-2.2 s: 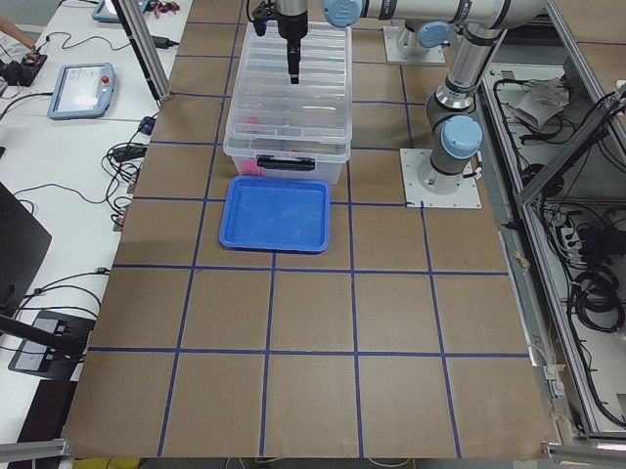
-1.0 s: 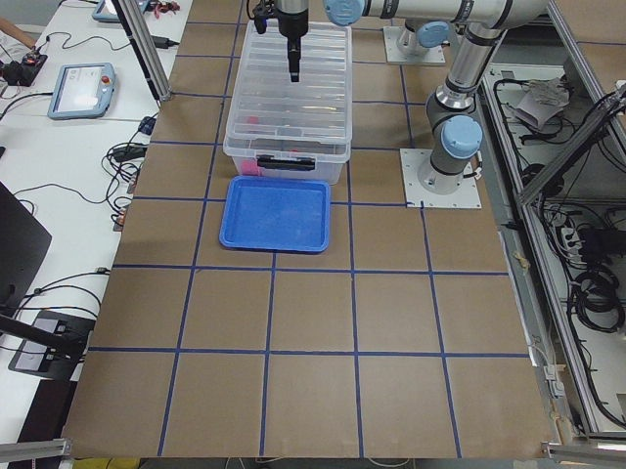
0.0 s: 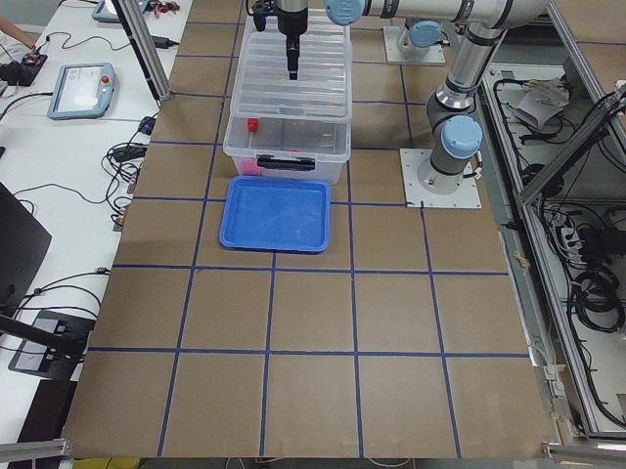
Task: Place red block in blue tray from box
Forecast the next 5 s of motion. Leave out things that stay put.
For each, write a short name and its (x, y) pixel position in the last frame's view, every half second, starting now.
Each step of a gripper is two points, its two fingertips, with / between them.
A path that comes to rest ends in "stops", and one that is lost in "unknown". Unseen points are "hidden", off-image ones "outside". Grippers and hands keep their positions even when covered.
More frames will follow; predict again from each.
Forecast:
clear ribbed plastic lid: (293, 64) (294, 59) (294, 53) (294, 47) stops
robot's left gripper: (294, 80)/(295, 60) (291, 80)/(292, 60) (288, 87)/(291, 68) (280, 116)/(290, 97) (282, 136)/(293, 117) (284, 143)/(296, 125) (286, 148)/(298, 131) (288, 156)/(300, 139) (291, 160)/(302, 143) (292, 162)/(304, 145) (295, 164)/(306, 148)
robot's right gripper: (299, 18)/(301, 4) (300, 11)/outside (300, 7)/outside (301, 4)/outside (301, 2)/outside outside outside stops

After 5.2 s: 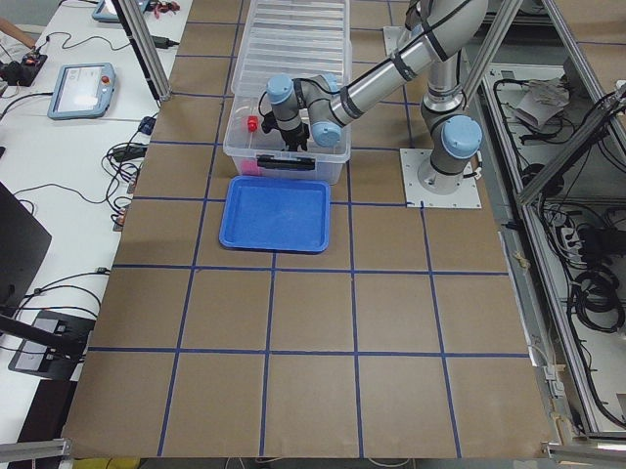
red block: (292, 154) (291, 149) (290, 143) (284, 144) (273, 153) (263, 162) (262, 178) (262, 195) (261, 211) (264, 213) (267, 215)
robot's left gripper: (296, 165)/(305, 151) (297, 159)/(301, 152) (292, 151)/(296, 144) (283, 129)/(287, 122) (273, 132)/(275, 123) (274, 169)/(274, 159) (269, 194)/(269, 184) (266, 209)/(267, 200) (268, 217)/(269, 208) (273, 219)/(274, 210) (275, 220)/(275, 211)
robot's right gripper: outside outside outside outside outside outside outside outside outside outside (302, 6)/outside

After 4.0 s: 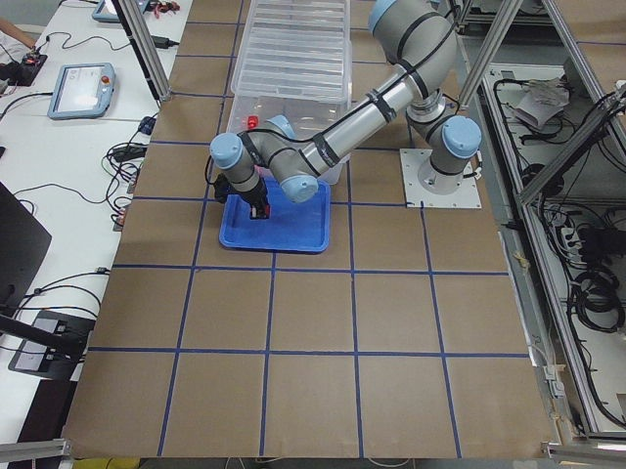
clear ribbed plastic lid: (294, 47) (293, 53) (292, 59) (292, 65) (288, 74) (288, 78) stops
robot's left gripper: (268, 217)/(269, 208) (273, 219)/(274, 210) (275, 220)/(275, 211) (272, 224)/(273, 206) (261, 217)/(264, 192) (261, 181)/(263, 156) (263, 127)/(266, 104) (273, 85)/(274, 66) (287, 71)/(288, 53) (294, 74)/(295, 56) (298, 80)/(298, 61)
robot's right gripper: outside outside (302, 6)/outside (298, 13)/(299, 1) (290, 23)/(292, 10) (286, 24)/(289, 11) (282, 18)/(285, 5) outside outside stops

